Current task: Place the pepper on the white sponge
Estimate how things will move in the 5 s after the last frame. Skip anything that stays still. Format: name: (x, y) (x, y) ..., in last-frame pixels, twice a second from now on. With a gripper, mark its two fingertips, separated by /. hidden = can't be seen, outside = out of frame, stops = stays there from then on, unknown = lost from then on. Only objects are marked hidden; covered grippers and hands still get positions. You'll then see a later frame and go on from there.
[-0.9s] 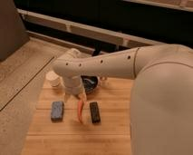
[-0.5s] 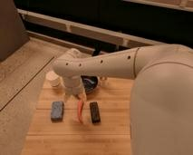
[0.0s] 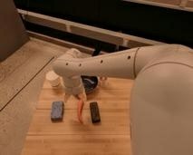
red chili pepper: (80, 110) (80, 110) (80, 110) (80, 110) (80, 110) (80, 110) (80, 110) (80, 110) (77, 110) (77, 106) (73, 99)
robot's right gripper: (66, 102)/(85, 100) (66, 102)/(85, 100) (66, 102)/(85, 100) (66, 102)/(85, 100) (64, 98)/(82, 97) (67, 100)/(84, 101) (69, 103)/(86, 104) (71, 104)/(87, 106) (75, 104)/(80, 105) (77, 103)/(78, 103) (72, 92)/(73, 92)

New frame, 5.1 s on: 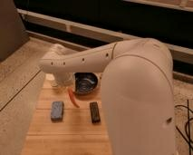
red chili pepper: (72, 97) (60, 96) (50, 98) (47, 106) (52, 109) (55, 108) (57, 107) (62, 106) (61, 106) (61, 106) (67, 109)
gray sponge: (57, 111) (57, 111) (57, 111) (57, 111) (59, 110) (61, 110) (60, 110) (61, 110) (60, 110) stops
robot's right gripper: (70, 90)/(71, 90) (58, 90)/(60, 89) (47, 93)/(48, 93) (45, 102)/(46, 101) (50, 106)/(51, 105) (52, 103)/(53, 102) (54, 102)/(55, 101) (60, 102)/(62, 101) (53, 105)/(67, 100) (48, 104)/(68, 97) (46, 103)/(67, 95)

